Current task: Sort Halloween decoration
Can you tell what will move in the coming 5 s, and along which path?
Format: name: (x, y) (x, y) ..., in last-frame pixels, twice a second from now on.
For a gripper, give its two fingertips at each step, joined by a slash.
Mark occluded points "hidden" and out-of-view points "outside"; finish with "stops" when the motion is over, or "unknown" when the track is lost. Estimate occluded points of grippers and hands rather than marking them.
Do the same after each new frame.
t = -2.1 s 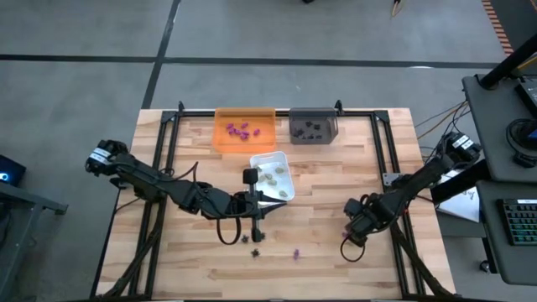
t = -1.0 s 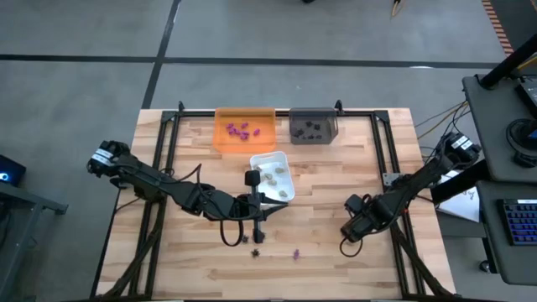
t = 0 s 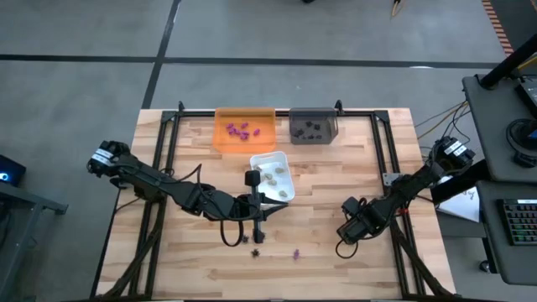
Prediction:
robot's left gripper: (288, 204)/(288, 204) (288, 204)/(288, 204) (288, 204)/(288, 204) (288, 204)/(288, 204) (281, 193)/(281, 193) (271, 173)/(271, 173) (270, 167)/(270, 167) (270, 167)/(270, 167) (271, 169)/(271, 169) (272, 169)/(272, 169) (266, 198)/(266, 198)
robot's right gripper: (353, 225)/(358, 222) (353, 223)/(355, 221) (336, 209)/(338, 207) (326, 194)/(329, 192) (309, 141)/(311, 139) (314, 110)/(317, 109) (321, 120)/(323, 119) (326, 124)/(329, 123) (325, 124)/(331, 122) (318, 123)/(325, 120) (313, 158)/(316, 150)

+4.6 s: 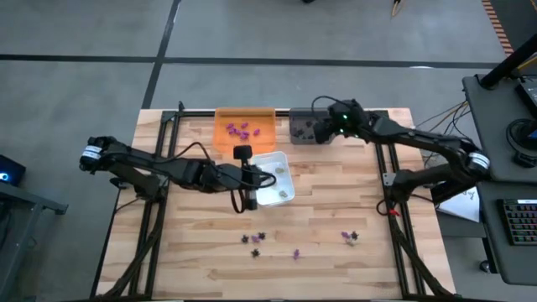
robot's left gripper: (271, 174)/(271, 174) (261, 205)/(261, 205) (242, 224)/(242, 224) (245, 232)/(245, 236) (248, 232)/(248, 239) (246, 233)/(246, 239) (245, 233)/(245, 238) (244, 234)/(245, 237) (245, 236)/(245, 236) (244, 235)/(244, 235) (245, 245)/(245, 245)
robot's right gripper: (316, 124)/(323, 120) (314, 172)/(315, 163) (314, 218)/(312, 207) (308, 224)/(305, 213) stops

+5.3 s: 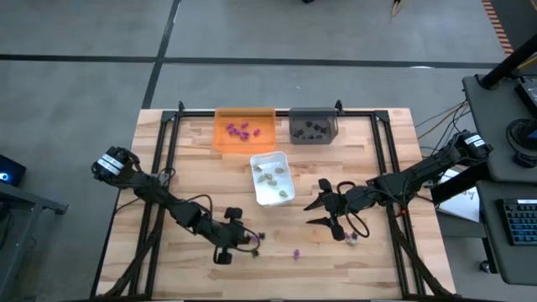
robot's left gripper: (248, 244)/(248, 244) (248, 234)/(248, 236) (247, 228)/(246, 234) (248, 229)/(248, 235) (249, 233)/(249, 237) (248, 235)/(248, 235) (249, 233)/(249, 233) (247, 238)/(247, 238) (243, 235)/(242, 243) (242, 232)/(242, 237) (243, 233)/(242, 238)

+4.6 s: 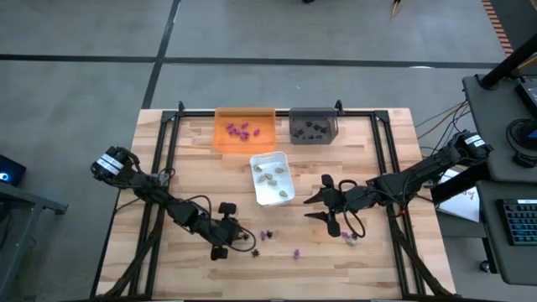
black toy spider: (246, 237) (246, 236) (246, 235) (247, 234) (248, 231) (248, 229) (248, 228) (248, 227) (248, 227) (256, 221) hidden
robot's left gripper: (242, 233)/(242, 237) (244, 234)/(243, 238) (244, 235)/(244, 237) (243, 236)/(243, 236) (246, 237)/(246, 237) (249, 229)/(249, 233) (250, 222)/(251, 233) (250, 223)/(251, 230) (250, 226)/(250, 230) (255, 221)/(256, 226) (277, 186)/(277, 191)

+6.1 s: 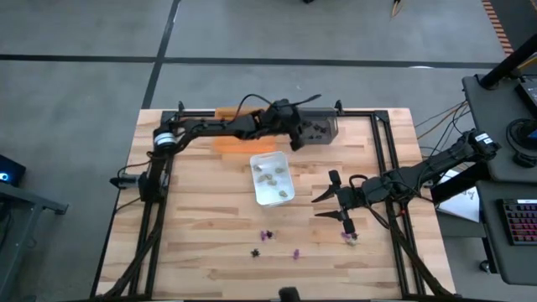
robot's left gripper: (305, 122)/(306, 126) (304, 120)/(306, 123) (303, 120)/(305, 124) (302, 118)/(306, 126) (306, 112)/(310, 120) (311, 128)/(314, 137) (293, 149)/(296, 159) (274, 176)/(277, 186) (256, 185)/(259, 194) (234, 202)/(236, 211) (228, 212)/(230, 221)
robot's right gripper: (315, 215)/(312, 203) (315, 215)/(312, 204) (315, 215)/(312, 204) (315, 215)/(312, 204) (315, 214)/(312, 204) (315, 214)/(312, 204) (314, 214)/(313, 204) (314, 212)/(313, 202) (313, 211)/(314, 202) (322, 214)/(325, 206) (336, 226)/(340, 218)

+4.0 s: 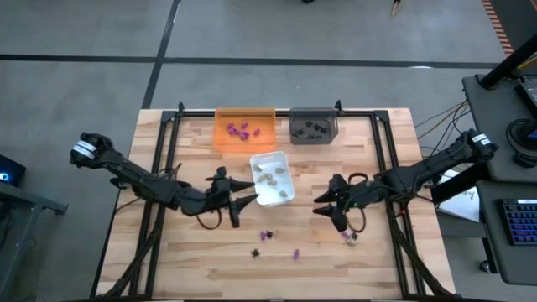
robot's left gripper: (256, 185)/(259, 194) (234, 202)/(236, 211) (228, 212)/(230, 221) stops
robot's right gripper: (313, 211)/(314, 202) (322, 214)/(325, 206) (336, 226)/(340, 218) (346, 239)/(351, 230) (345, 238)/(349, 229) (342, 236)/(344, 230) (342, 234)/(343, 234) (339, 229)/(339, 229) (319, 203)/(319, 203) (285, 154)/(285, 154) (267, 122)/(267, 122)

